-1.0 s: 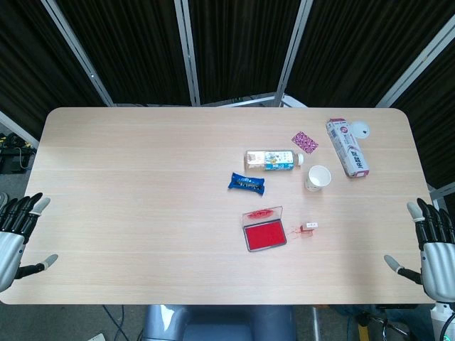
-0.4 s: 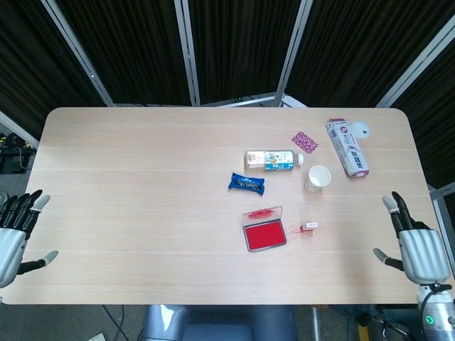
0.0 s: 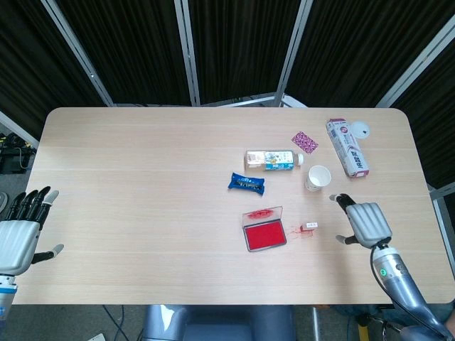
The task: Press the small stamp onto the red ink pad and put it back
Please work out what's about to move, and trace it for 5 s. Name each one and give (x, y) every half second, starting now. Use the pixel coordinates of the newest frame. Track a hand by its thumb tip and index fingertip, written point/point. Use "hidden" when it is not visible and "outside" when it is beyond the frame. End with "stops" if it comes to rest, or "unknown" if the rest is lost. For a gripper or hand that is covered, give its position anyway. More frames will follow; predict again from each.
small stamp: (309, 229) (309, 229) (309, 229) (309, 229) (310, 228) (300, 229) (278, 235) (268, 238) stops
right hand: (337, 237)/(331, 198) (317, 234)/(314, 211) (310, 232)/(306, 218) (308, 231)/(306, 220) (310, 231)/(308, 221) (300, 232)/(298, 223) (277, 238)/(273, 229) (267, 241)/(262, 232) stops

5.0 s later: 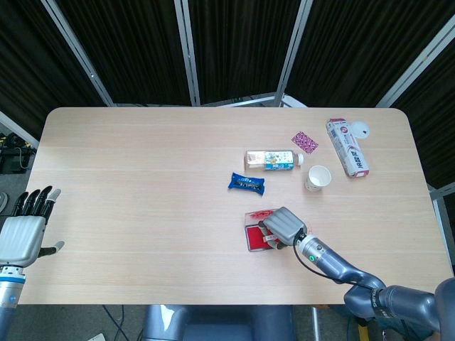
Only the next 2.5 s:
small stamp: (271, 239) (288, 227) (306, 231) stops
right hand: (269, 242)/(265, 234) (288, 230)/(284, 221) (306, 233)/(301, 225) (306, 236)/(301, 227) (309, 237)/(299, 221) (309, 236)/(297, 212)

